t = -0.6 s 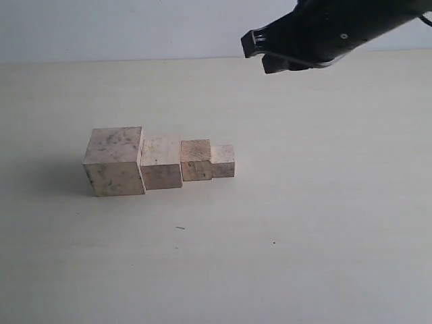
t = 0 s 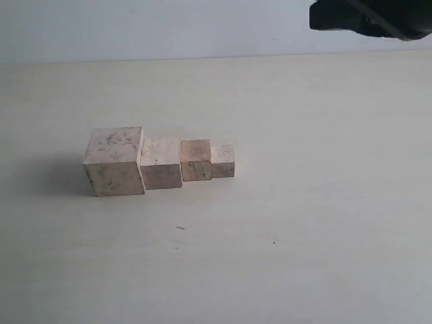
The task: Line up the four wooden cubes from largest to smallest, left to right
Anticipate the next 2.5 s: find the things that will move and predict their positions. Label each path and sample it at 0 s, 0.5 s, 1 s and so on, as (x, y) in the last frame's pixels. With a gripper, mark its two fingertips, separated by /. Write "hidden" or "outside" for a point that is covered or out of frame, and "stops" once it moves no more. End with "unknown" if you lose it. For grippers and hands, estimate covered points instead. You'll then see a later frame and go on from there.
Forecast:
robot's right gripper: (313, 15)/(313, 15) outside outside outside outside outside

